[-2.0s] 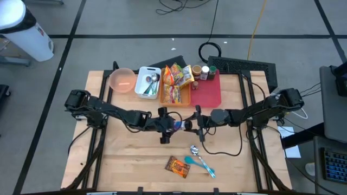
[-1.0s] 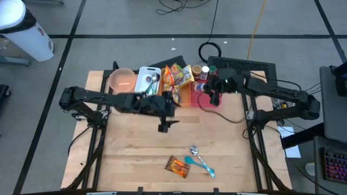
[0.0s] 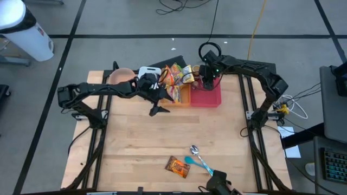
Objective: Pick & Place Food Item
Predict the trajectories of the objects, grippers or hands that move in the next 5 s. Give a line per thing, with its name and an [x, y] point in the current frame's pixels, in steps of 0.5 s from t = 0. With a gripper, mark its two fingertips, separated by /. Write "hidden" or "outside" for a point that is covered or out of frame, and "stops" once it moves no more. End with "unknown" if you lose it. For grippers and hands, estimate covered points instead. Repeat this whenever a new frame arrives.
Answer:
robot's left gripper: [173, 101]/[170, 112] [174, 100]/[170, 111] [174, 100]/[170, 111] [174, 100]/[170, 111] [174, 96]/[172, 108] [161, 79]/[160, 93] [149, 105]/[143, 121] [157, 132]/[151, 146] [164, 151]/[159, 166] [168, 155]/[164, 168] [169, 155]/[165, 169]
robot's right gripper: [203, 84]/[205, 78] [202, 85]/[203, 80] [202, 86]/[204, 79] [204, 84]/[206, 76] [206, 75]/[210, 65] [199, 75]/[201, 63] [189, 118]/[187, 106] [194, 143]/[190, 132] [192, 156]/[190, 144] [192, 152]/[191, 141] [194, 151]/[194, 142]

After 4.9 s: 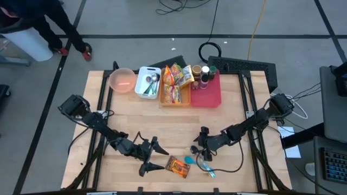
metal spoon with blue patterned handle: [202, 160] [202, 160] [202, 160] [203, 158] [205, 156] [203, 153] [197, 146] [194, 133] [193, 124] [191, 117] [190, 113]
robot's left gripper: [169, 155]/[165, 169] [169, 155]/[165, 169] [169, 155]/[165, 169] [169, 155]/[165, 169] [169, 155]/[165, 169] [169, 155]/[165, 169] [171, 150]/[168, 164] [177, 124]/[178, 137] [182, 107]/[183, 118] [186, 101]/[188, 112] [185, 100]/[186, 103]
robot's right gripper: [194, 152]/[193, 142] [194, 149]/[194, 144] [194, 148]/[194, 144] [192, 148]/[192, 144] [192, 148]/[192, 147] [190, 146]/[190, 146] [185, 136]/[185, 136] [185, 119]/[185, 119] [184, 108]/[184, 108] [184, 102]/[184, 102] [184, 99]/[184, 99]

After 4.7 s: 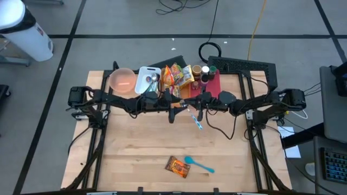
metal spoon with blue patterned handle: [191, 115] [190, 112] [189, 110] [184, 110] [181, 110] [181, 116] [185, 124] [188, 130] [189, 135] [189, 133] [187, 124]
robot's left gripper: [185, 100]/[187, 108] [186, 100]/[186, 101] [185, 98]/[185, 98] [184, 95]/[184, 95] [182, 93]/[182, 93] [183, 98]/[183, 98] [186, 106]/[186, 106] [189, 112]/[189, 112] [189, 116]/[189, 117] [193, 111]/[193, 116] [195, 120]/[191, 130]
robot's right gripper: [184, 100]/[184, 100] [184, 99]/[184, 99] [185, 98]/[185, 96] [185, 99]/[187, 91] [186, 113]/[186, 108] [184, 115]/[184, 113] [184, 119]/[185, 117] [185, 128]/[186, 126] [187, 132]/[187, 132] [187, 135]/[187, 135] [185, 120]/[185, 119]

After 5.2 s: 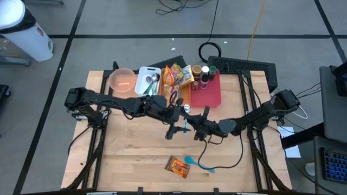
metal spoon with blue patterned handle: [186, 119] [185, 108] [184, 103] [184, 102] [184, 101] [184, 102] [184, 103] [184, 103] [185, 101] [185, 98] [185, 96]
robot's left gripper: [194, 119]/[191, 130] [186, 112]/[183, 123] [189, 103]/[186, 114] [188, 99]/[187, 107] [188, 103]/[188, 104] [180, 98]/[180, 100] [185, 101]/[184, 102] [188, 106]/[188, 107] [188, 102]/[188, 105] [186, 103]/[186, 106] [185, 104]/[184, 107]
robot's right gripper: [184, 118]/[184, 117] [183, 107]/[183, 107] [182, 103]/[182, 102] [182, 101]/[182, 100] [182, 102]/[182, 101] [182, 101]/[183, 97] [181, 103]/[183, 97] [181, 103]/[183, 97] [182, 99]/[182, 99] [184, 96]/[184, 95] [185, 93]/[185, 92]

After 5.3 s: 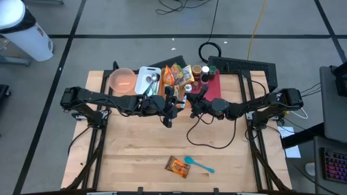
metal spoon with blue patterned handle: [185, 96] [186, 95] [187, 94] [187, 94] [182, 89] [161, 86] [152, 85] stops
robot's left gripper: [184, 104]/[184, 110] [186, 100]/[185, 110] [187, 94]/[186, 102] [186, 95]/[186, 97] [182, 88]/[182, 90] [159, 81]/[159, 83] [150, 80]/[151, 81] [153, 81]/[153, 83] [152, 80]/[153, 81] [154, 80]/[155, 81] [155, 81]/[156, 83]
robot's right gripper: [185, 93]/[185, 92] [185, 92]/[185, 92] [185, 93]/[185, 92] [185, 93]/[185, 92] [185, 94]/[186, 91] [183, 100]/[185, 93] [183, 108]/[185, 100] [183, 118]/[185, 110] [183, 123]/[185, 115] stops

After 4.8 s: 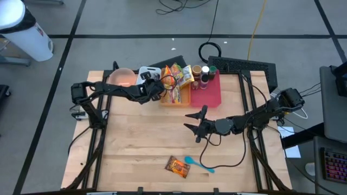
robot's left gripper: [155, 80]/[155, 81] [154, 82]/[155, 85] [153, 79]/[156, 86] [156, 74]/[160, 82] [163, 70]/[167, 79] [166, 78]/[169, 89] [161, 105]/[162, 114] [160, 108]/[161, 118] [160, 104]/[161, 114] [162, 127]/[162, 137] [161, 151]/[159, 161]
robot's right gripper: [184, 124]/[185, 116] [184, 124]/[185, 116] [184, 124]/[185, 116] [184, 124]/[185, 116] [184, 124]/[185, 116] [184, 122]/[185, 114] [184, 114]/[186, 106] [184, 108]/[187, 100] stops

